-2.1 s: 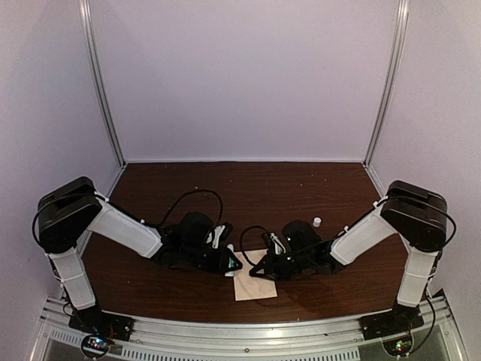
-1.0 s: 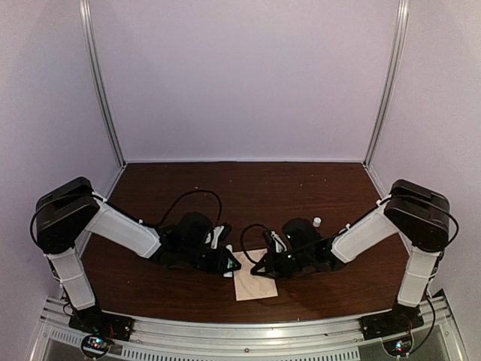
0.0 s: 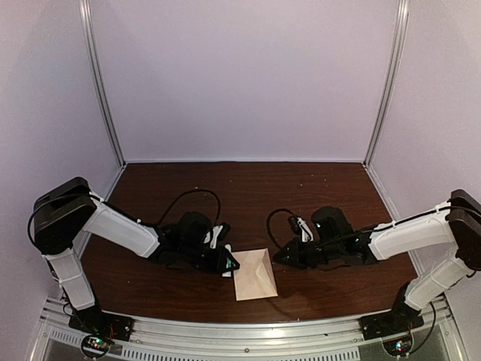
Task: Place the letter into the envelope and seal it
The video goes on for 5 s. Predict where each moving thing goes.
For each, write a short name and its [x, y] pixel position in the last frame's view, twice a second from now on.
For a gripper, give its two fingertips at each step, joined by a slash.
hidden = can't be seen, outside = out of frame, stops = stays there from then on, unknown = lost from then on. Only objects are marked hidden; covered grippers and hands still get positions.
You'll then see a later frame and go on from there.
tan paper envelope: [253, 275] [253, 275] [250, 275] [247, 275] [245, 276] [243, 277] stops
robot's right gripper: [273, 260]/[275, 261] [263, 269]/[264, 270] [252, 274]/[254, 275] [247, 273]/[248, 273] [245, 273]/[246, 274] [243, 274]/[244, 275] [243, 274]/[244, 275] [242, 277]/[243, 277] stops

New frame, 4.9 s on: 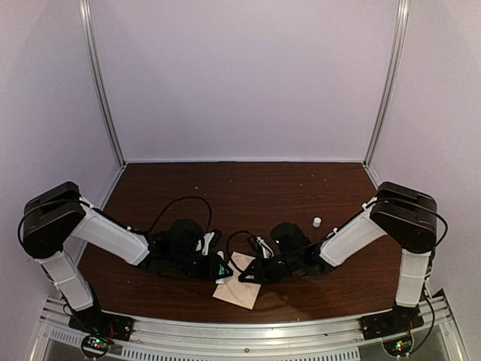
green and white glue stick: [221, 268] [221, 268] [220, 268] [219, 267] [219, 267] [219, 267] [219, 267] [219, 267] [219, 267] [218, 262] [213, 228]
robot's left gripper: [227, 274]/[232, 273] [227, 274]/[231, 273] [227, 273]/[231, 273] [225, 273]/[230, 273] [225, 273]/[230, 273] [225, 273]/[230, 273] [225, 273]/[230, 273] [225, 273]/[230, 273] [225, 273]/[230, 273] [225, 273]/[230, 273] [220, 228]/[225, 227]
robot's right gripper: [241, 279]/[241, 279] [242, 278]/[242, 278] [238, 275]/[239, 275] [240, 257]/[242, 257] [258, 268]/[260, 268] [248, 277]/[250, 277] [241, 278]/[242, 279] [238, 278]/[239, 278] [238, 278]/[239, 278] [237, 277]/[239, 277] [245, 224]/[252, 227]

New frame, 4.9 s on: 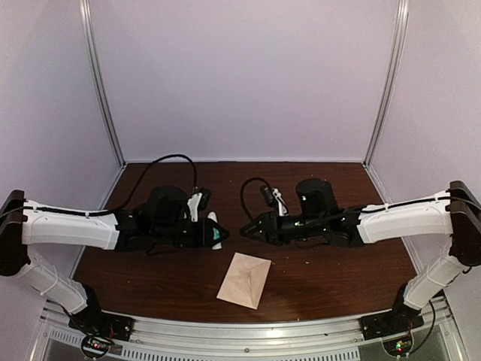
green and white glue stick: [214, 231] [205, 206] [210, 191] [212, 188] [217, 187] [223, 193] [224, 195] [221, 180] [217, 164] [234, 170] [256, 214]
robot's left gripper: [222, 235]/[227, 235] [219, 208]/[222, 208] [230, 188]/[231, 190] [232, 189]/[233, 190] [228, 188]/[230, 189] [219, 187]/[223, 185] [222, 186]/[223, 185] [213, 156]/[213, 155] [214, 152]/[213, 151] [212, 168]/[216, 163] [216, 242]/[221, 242]
robot's right gripper: [241, 233]/[248, 235] [251, 218]/[258, 218] [225, 217]/[227, 214] [214, 212]/[216, 210] [215, 211]/[216, 210] [226, 214]/[227, 212] [226, 216]/[229, 213] [227, 177]/[228, 181] [214, 158]/[213, 161] [227, 169]/[227, 171] [253, 212]/[258, 212]

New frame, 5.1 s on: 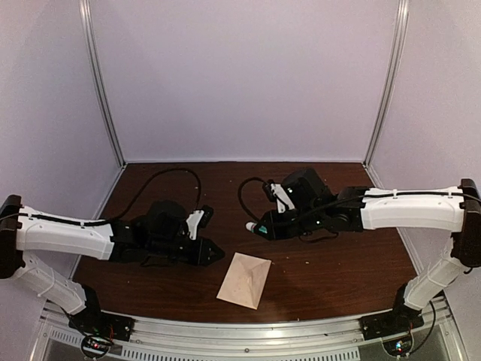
tan paper envelope: [244, 281] [244, 281] [246, 283] [248, 284] [248, 284] [248, 285] [250, 279] [259, 260] [254, 272] [256, 274] [256, 276]
green and white glue stick: [262, 229] [256, 258] [256, 265] [258, 268] [259, 269] [260, 270] [263, 265] [275, 249] [271, 257] [271, 264] [271, 266]
robot's left gripper: [220, 254]/[224, 255] [230, 274]/[232, 275] [236, 281]/[236, 281] [235, 280]/[235, 280] [235, 279]/[235, 279] [234, 279]/[234, 279] [233, 270]/[233, 270] [232, 262]/[237, 263] [243, 264]/[246, 265] [239, 275]/[240, 275] [240, 276]/[240, 276]
robot's right gripper: [255, 231]/[261, 230] [252, 262]/[257, 260] [252, 269]/[257, 267] [253, 271]/[258, 269] [255, 273]/[260, 272] [256, 276]/[261, 275] [256, 267]/[261, 266] [269, 255]/[274, 255] [265, 259]/[270, 259] [265, 269]/[270, 268] [265, 272]/[270, 271]

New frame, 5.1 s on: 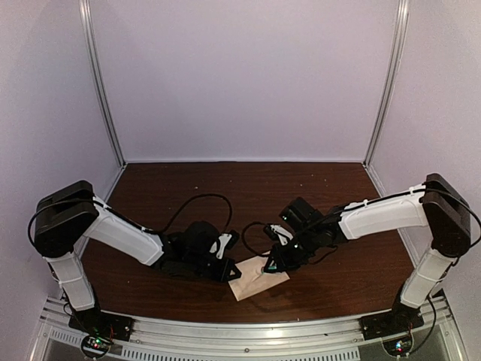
green and white glue stick: [271, 266] [273, 295] [274, 284] [272, 266] [273, 269] [270, 271] [273, 271] [271, 273] [268, 276] [277, 274] [264, 276]
robot's right gripper: [265, 272]/[270, 271] [267, 296]/[271, 296] [266, 286]/[269, 286] [263, 268]/[267, 268] [267, 274]/[272, 274] [262, 275]/[266, 274] [261, 275]/[266, 275] [266, 276]/[271, 275] [261, 280]/[266, 279] [272, 276]/[276, 276] [257, 280]/[262, 279]

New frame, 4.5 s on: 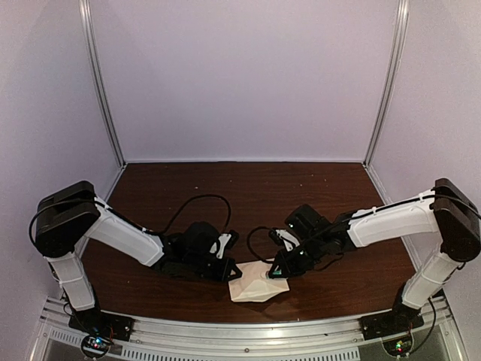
green and white glue stick: [277, 274] [263, 276] [278, 271] [271, 228] [266, 184] [256, 183] [246, 184] [238, 185] [235, 187] [236, 187] [236, 183]
robot's left gripper: [240, 275]/[240, 275] [240, 275]/[240, 275] [240, 274]/[240, 274] [221, 228]/[235, 228] [226, 188]/[233, 181] [235, 184]/[240, 176] [238, 178]/[240, 174] [235, 175]/[236, 173] [234, 177]/[235, 174] [239, 183]/[243, 177] [245, 185]/[248, 181]
robot's right gripper: [270, 277]/[275, 276] [256, 280]/[261, 279] [271, 275]/[276, 274] [267, 227]/[270, 227] [260, 183]/[262, 183] [242, 181]/[244, 181] [235, 186]/[237, 186] [235, 194]/[239, 191] [242, 198]/[244, 196] [240, 201]/[241, 200] [239, 196]/[240, 196]

